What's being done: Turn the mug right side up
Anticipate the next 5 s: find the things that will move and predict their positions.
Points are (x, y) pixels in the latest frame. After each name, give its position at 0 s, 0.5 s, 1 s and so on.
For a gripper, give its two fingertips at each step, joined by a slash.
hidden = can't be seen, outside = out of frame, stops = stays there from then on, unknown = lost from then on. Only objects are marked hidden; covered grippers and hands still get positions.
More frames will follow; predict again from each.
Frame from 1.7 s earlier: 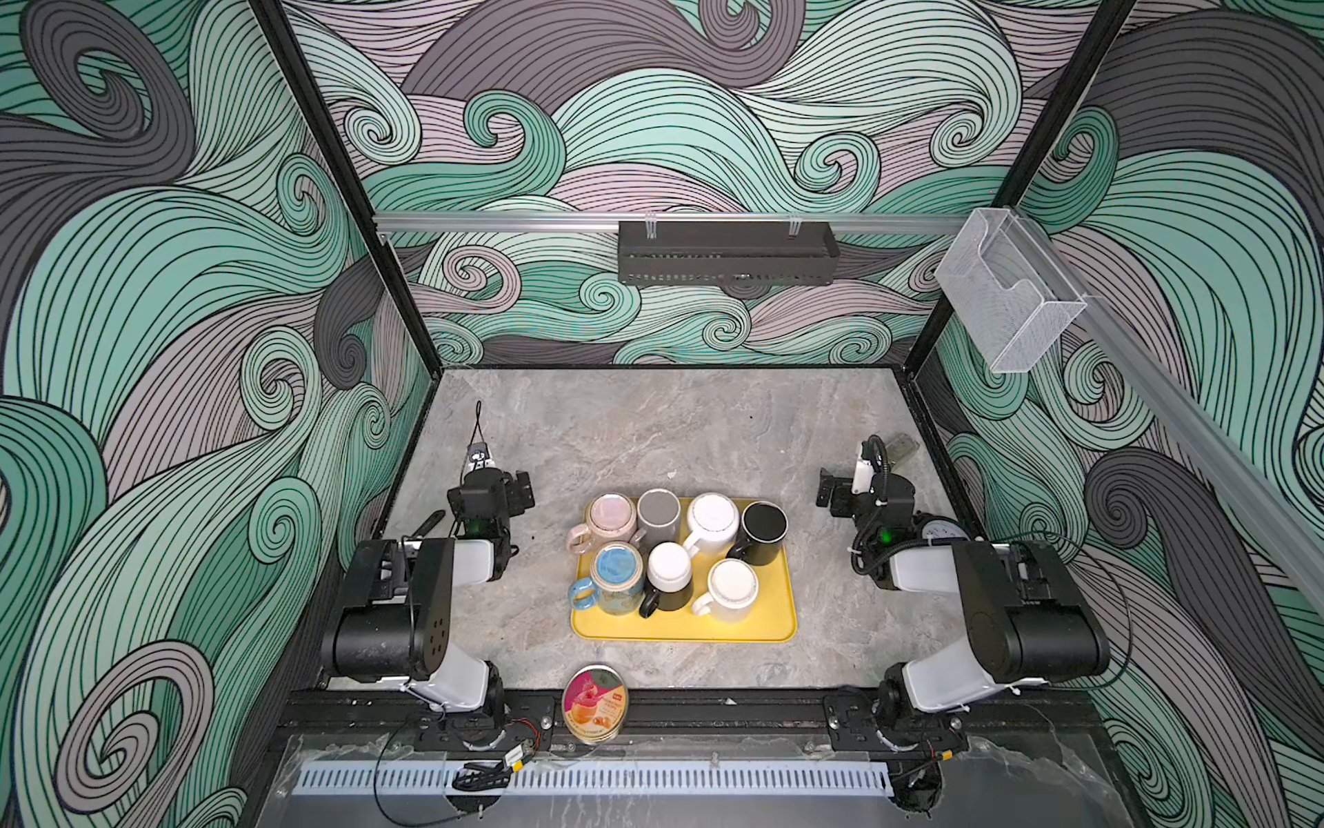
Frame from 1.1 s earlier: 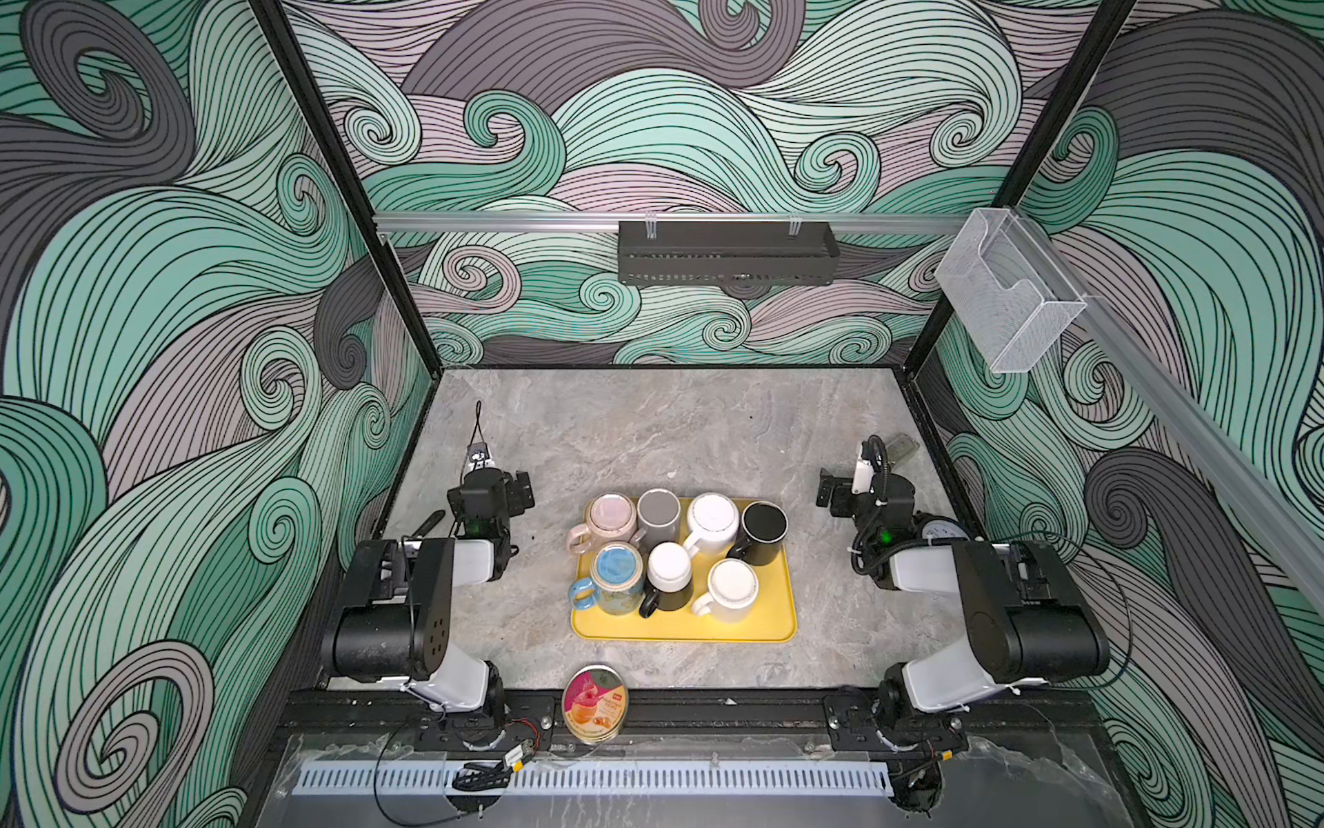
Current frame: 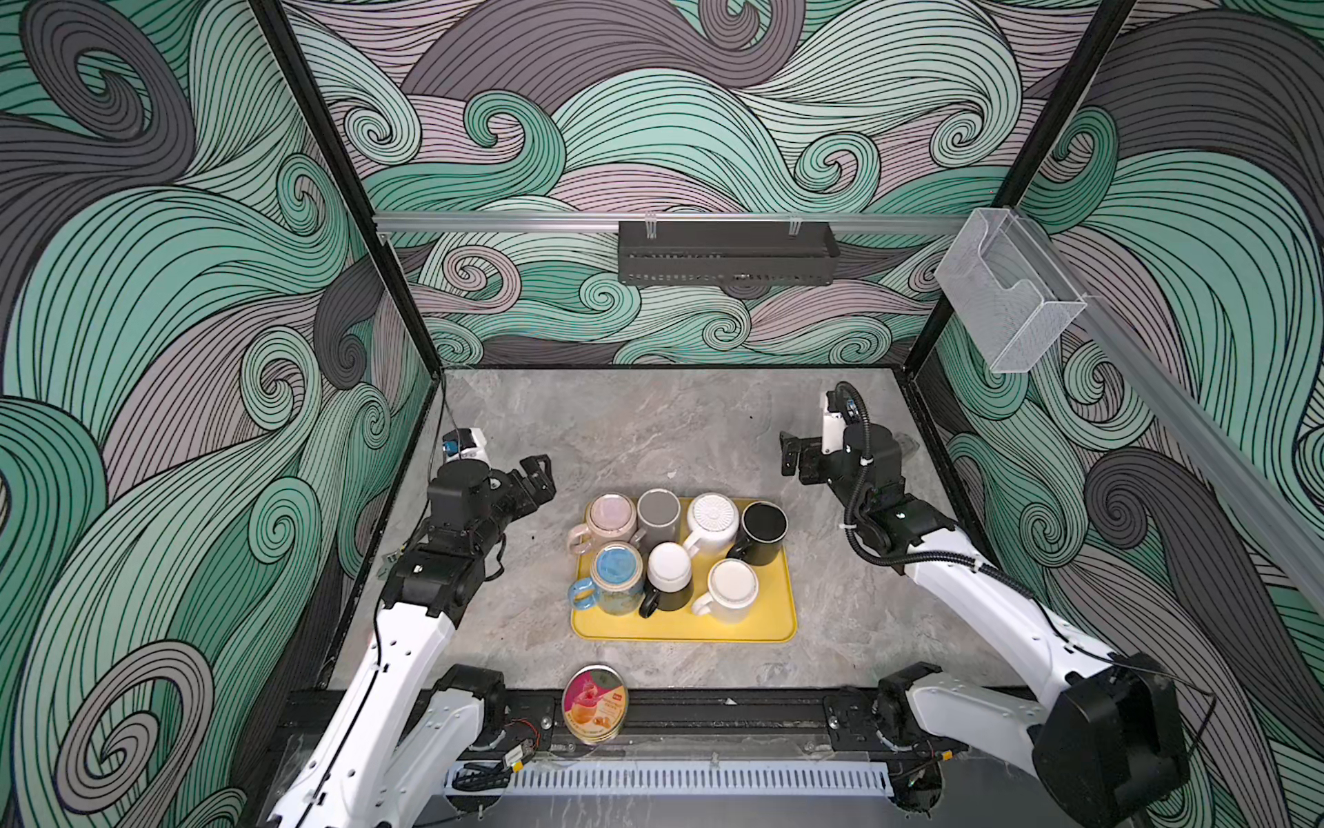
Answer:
blue butterfly mug: (614, 578) (614, 578) (614, 578) (614, 578) (614, 578) (614, 578) (616, 576) (616, 572) (615, 542) (613, 506) (626, 454)
robot's left gripper: (502, 481)/(548, 459) (537, 484)/(587, 499) (559, 519)/(591, 557) (576, 554)/(593, 587) (582, 562)/(596, 591) (583, 574)/(598, 604) (585, 585)/(596, 603) (590, 586)/(595, 595) (587, 583)/(592, 593) (596, 547)/(603, 557) (596, 481)/(607, 487)
robot's right gripper: (782, 436)/(836, 430) (758, 462)/(806, 443) (752, 460)/(800, 437) (741, 472)/(786, 446) (743, 471)/(787, 447) (744, 471)/(788, 447) (748, 468)/(792, 446) (749, 467)/(793, 446) (750, 466)/(793, 446) (750, 462)/(792, 444) (750, 444)/(788, 433)

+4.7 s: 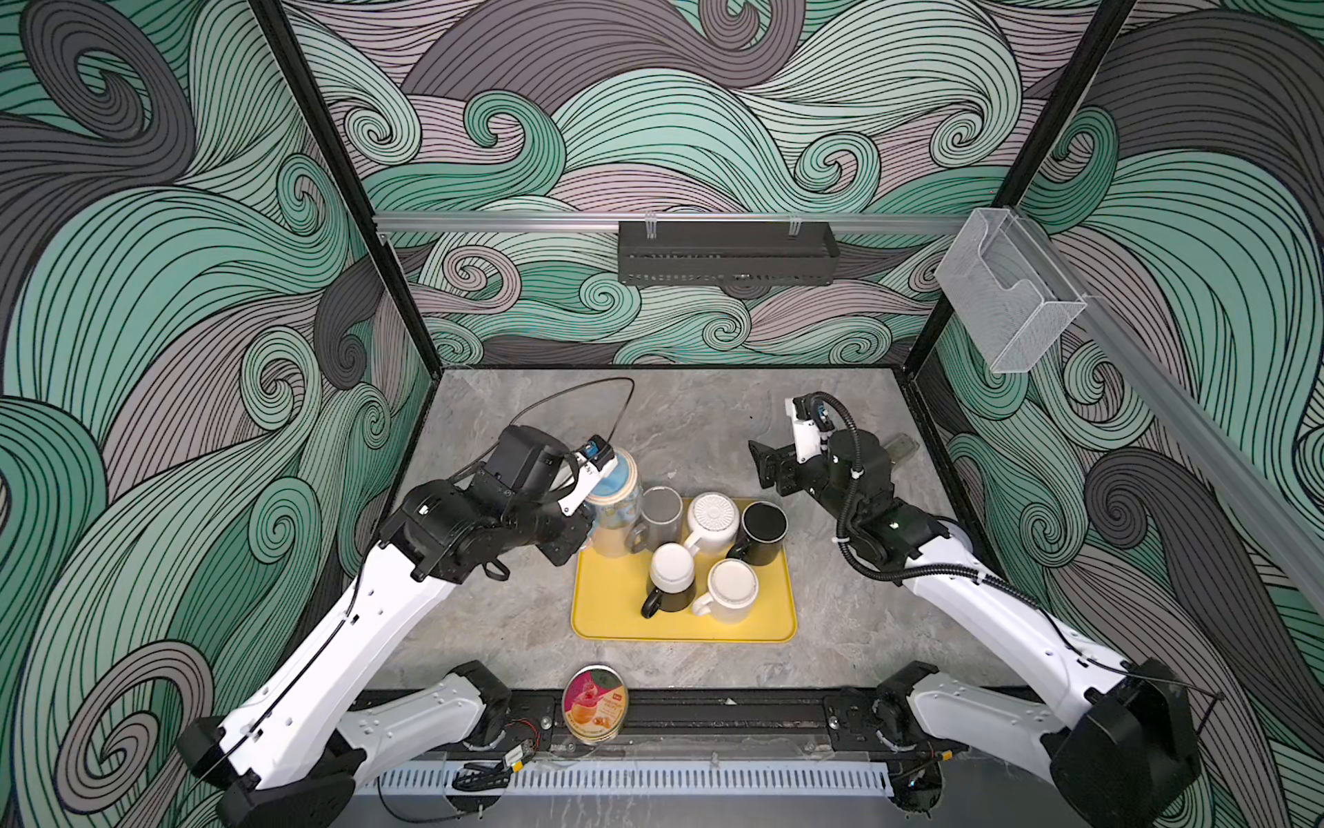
blue butterfly mug: (612, 489) (638, 423) (665, 355) (688, 349) (706, 361) (721, 366) (733, 364) (756, 362) (808, 368) (797, 404) (797, 416)
robot's left gripper: (581, 510)/(590, 519) (646, 459)/(655, 463) (671, 382)/(675, 381) (682, 382)/(684, 380) (701, 395)/(703, 393) (720, 404)/(721, 403) (731, 402)/(733, 402) (680, 407)/(717, 408) (565, 423)/(623, 429) (587, 461)/(639, 469) (593, 460)/(643, 469)
robot's right gripper: (749, 445)/(792, 430) (747, 434)/(783, 427) (770, 410)/(788, 412) (737, 410)/(740, 413) (726, 401)/(728, 401) (722, 397)/(723, 399) (728, 393)/(728, 394) (754, 391)/(756, 393) (806, 395)/(816, 398) (788, 427)/(798, 428) (795, 436)/(805, 436)

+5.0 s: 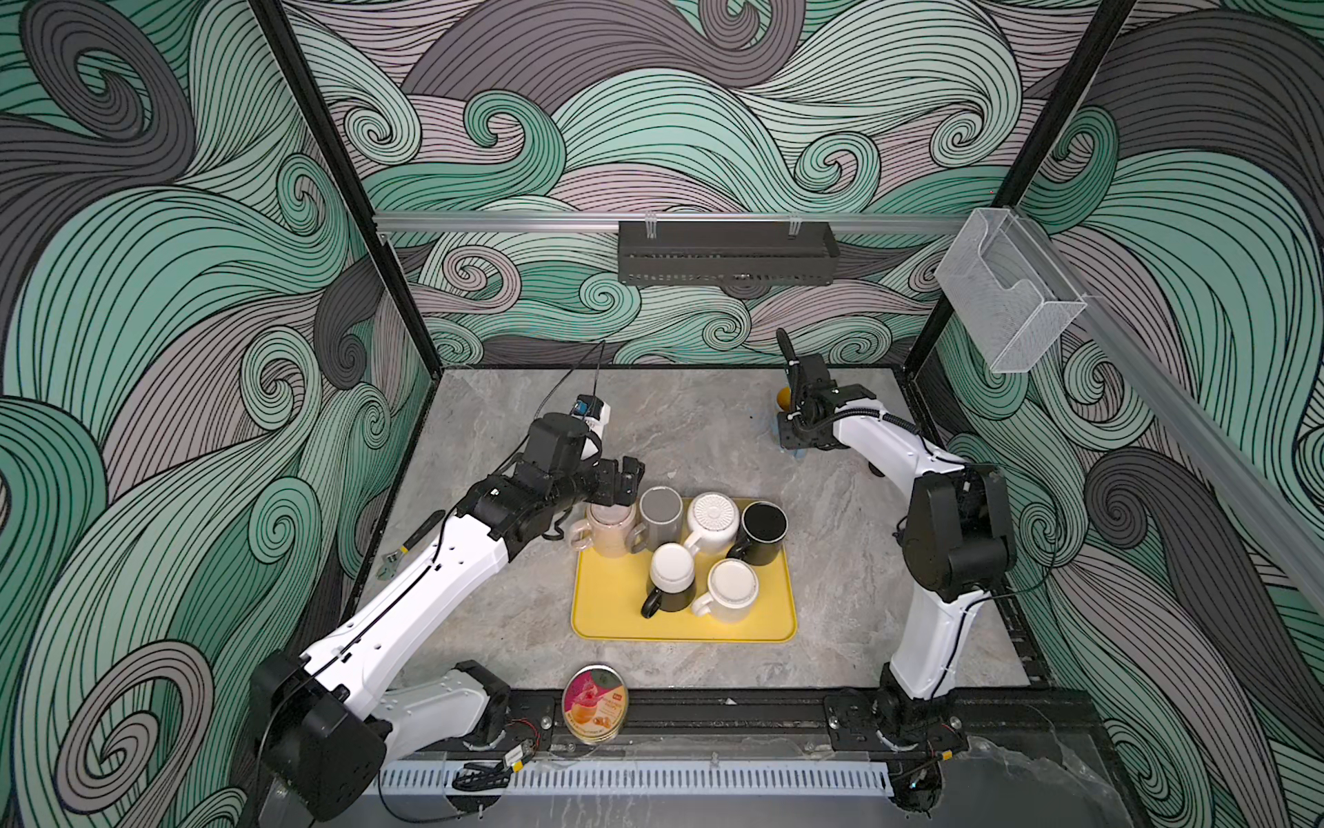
robot's left gripper: (593, 460)/(643, 469) (595, 462)/(645, 471) (595, 464)/(645, 472) (595, 468)/(645, 476) (591, 467)/(642, 476) (580, 466)/(631, 473) (543, 479)/(597, 486) (553, 467)/(604, 482) (586, 501)/(622, 535) (574, 510)/(603, 542) (577, 510)/(599, 535)
robot's right gripper: (795, 436)/(805, 436) (800, 456)/(809, 455) (802, 460)/(812, 459) (798, 447)/(819, 446) (798, 442)/(824, 441) (800, 434)/(827, 435) (772, 463)/(805, 454) (770, 458)/(804, 447) (767, 470)/(800, 459) stops

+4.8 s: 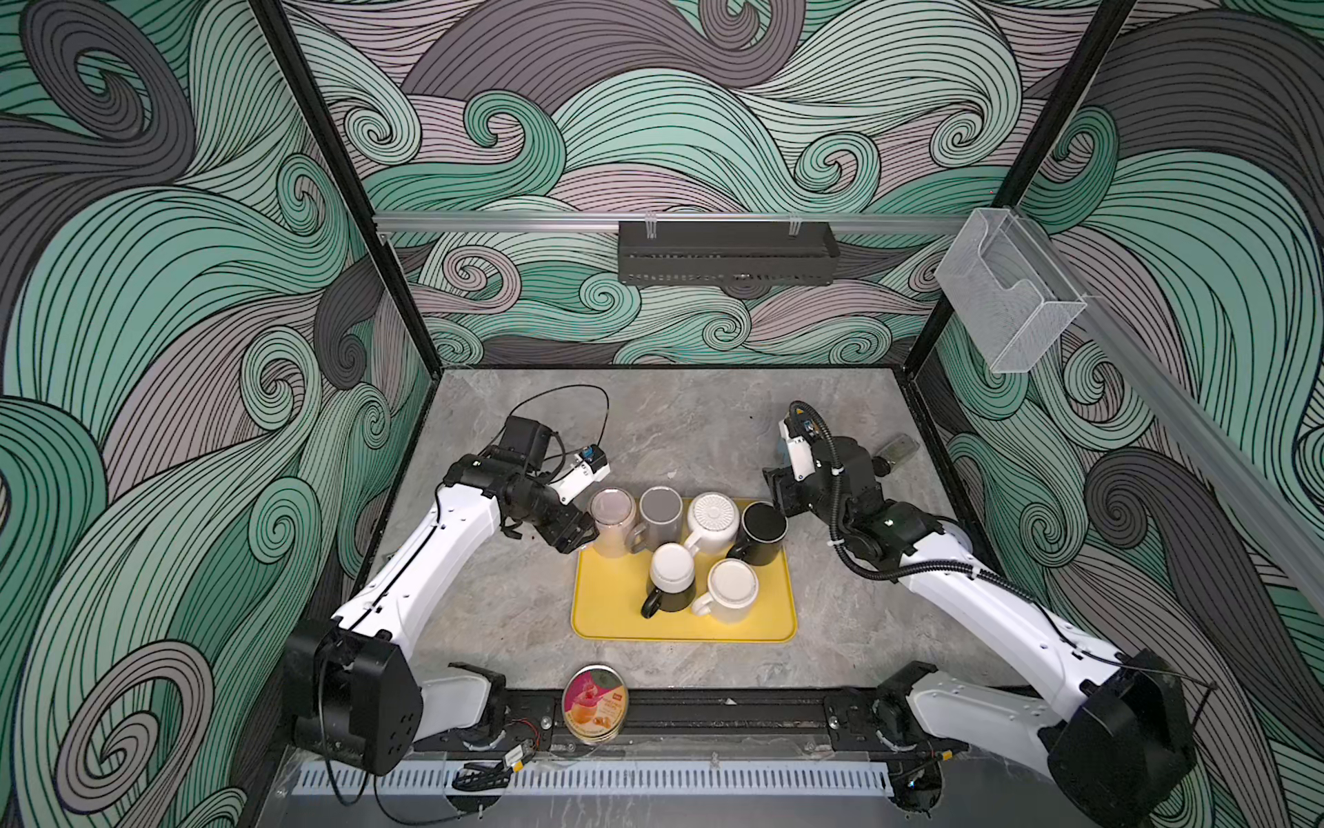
pink mug: (610, 522) (610, 522) (610, 522) (612, 520) (612, 518) hidden hidden hidden (585, 428) (634, 388) (671, 365)
robot's left gripper: (571, 508)/(596, 536) (579, 517)/(598, 537) (581, 529)/(596, 543) (586, 532)/(595, 541) (589, 535)/(595, 542) (578, 532)/(586, 538) (577, 526)/(585, 533) (545, 490)/(556, 495) (550, 468)/(562, 471) (636, 410)/(644, 409) (670, 393)/(671, 391)
robot's right gripper: (764, 472)/(797, 461) (764, 472)/(797, 461) (765, 471)/(798, 459) (766, 469)/(799, 458) (767, 471)/(799, 460) (767, 468)/(798, 458) (764, 472)/(794, 462) (759, 472)/(787, 463) (758, 471)/(787, 463) (735, 467)/(759, 460) (727, 444)/(734, 437)

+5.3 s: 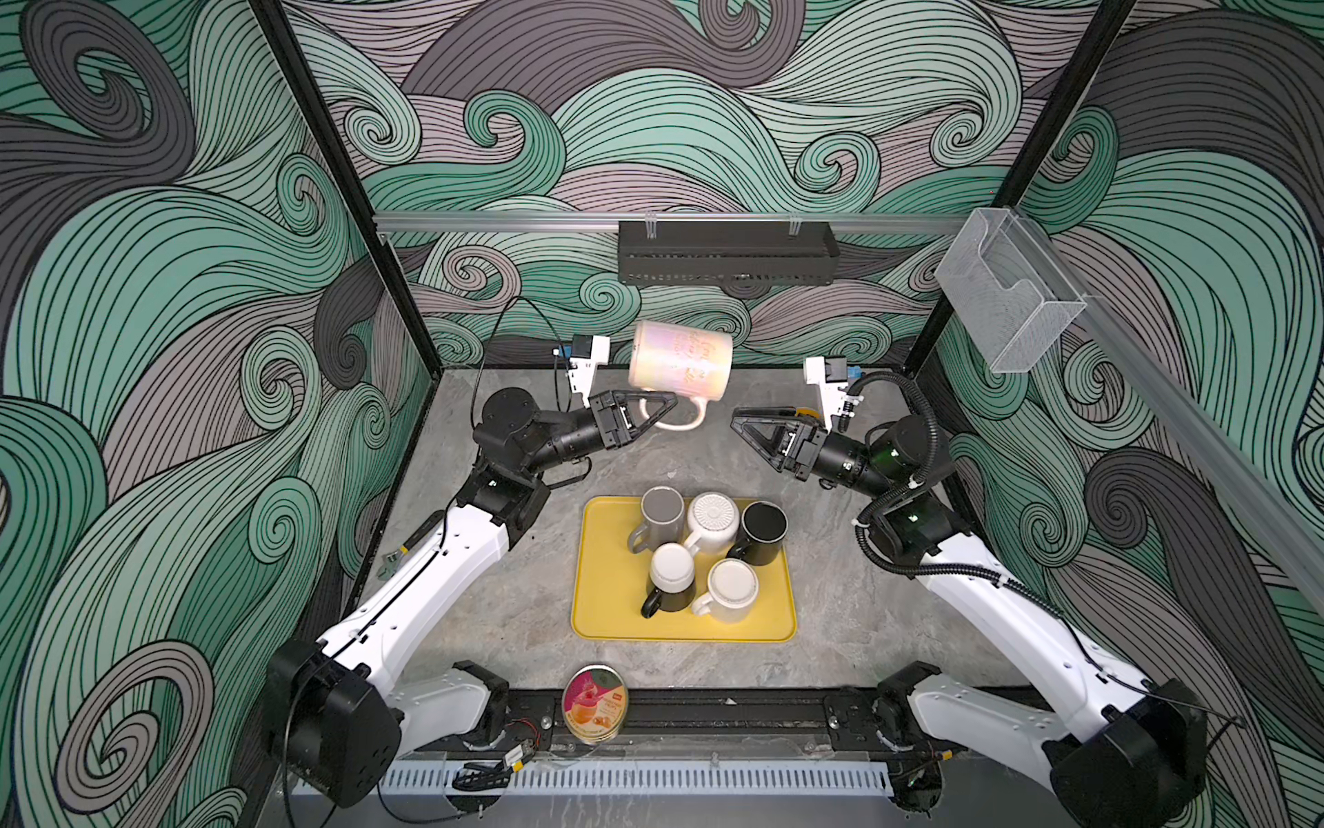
pink mug: (681, 366) (698, 377) (703, 374) (710, 373) (722, 374) (745, 380) (747, 389) (744, 400) (750, 411) (755, 422) hidden
robot's left gripper: (674, 401)/(675, 399) (692, 415)/(694, 415) (705, 419)/(707, 419) (699, 423)/(711, 425) (634, 441)/(676, 443) (559, 441)/(618, 449) (566, 453)/(623, 461) (574, 472)/(627, 477) stops
robot's right gripper: (732, 422)/(732, 415) (708, 418)/(708, 416) (706, 408)/(705, 408) (701, 404)/(701, 404) (704, 402)/(707, 403) (753, 415)/(762, 416) (744, 417)/(755, 417) (743, 421)/(753, 420) (747, 431)/(756, 430) (752, 444)/(761, 444) (753, 447)/(763, 447)

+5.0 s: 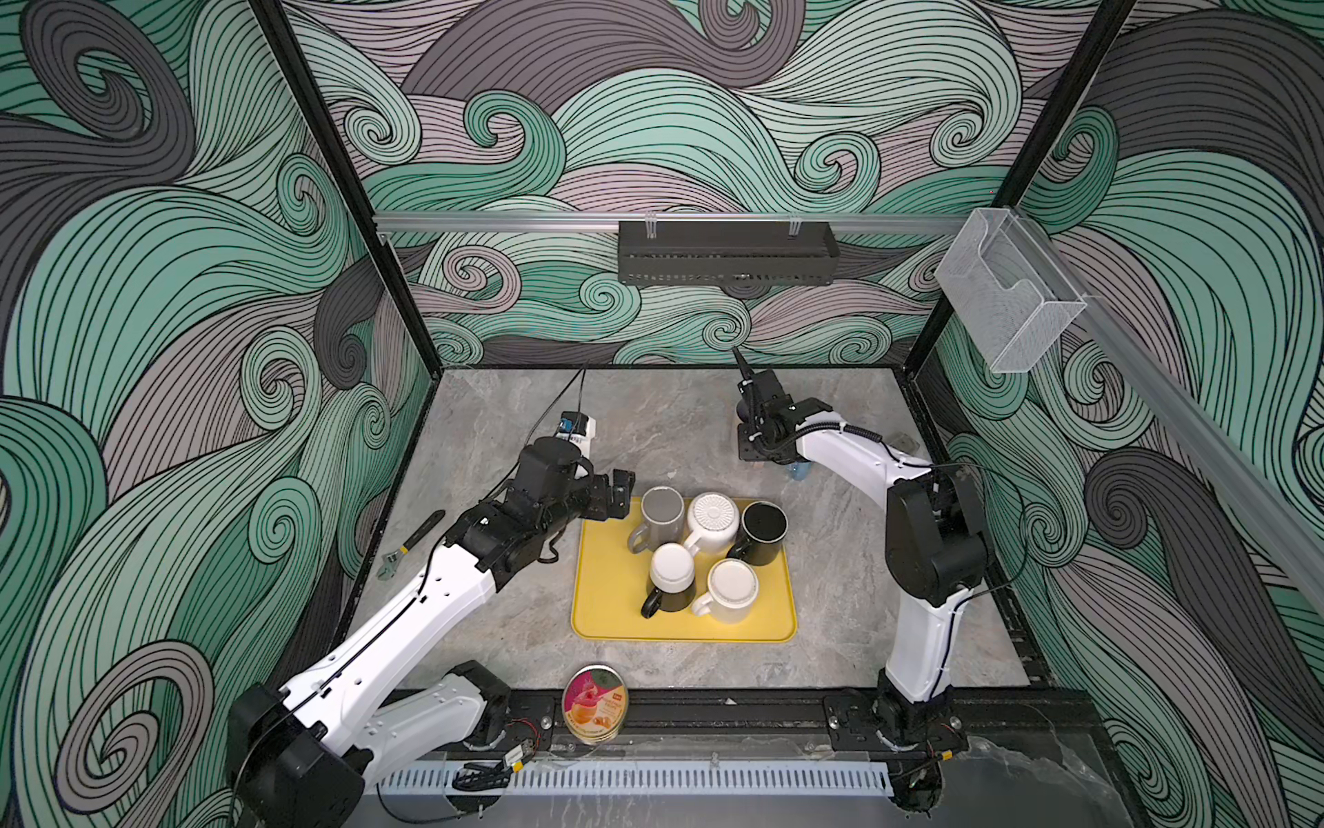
robot's left gripper: (580, 471)/(633, 477) (581, 472)/(633, 478) (581, 472)/(633, 477) (581, 472)/(634, 478) (580, 472)/(633, 478) (581, 479)/(633, 485) (576, 483)/(625, 491) (579, 478)/(626, 488) (582, 474)/(627, 489) (597, 488)/(633, 503) (609, 504)/(641, 519)
robot's right gripper: (753, 447)/(763, 447) (756, 453)/(765, 453) (757, 458)/(767, 458) (756, 452)/(776, 452) (751, 425)/(776, 425) (727, 448)/(755, 444) (691, 460)/(722, 449) stops

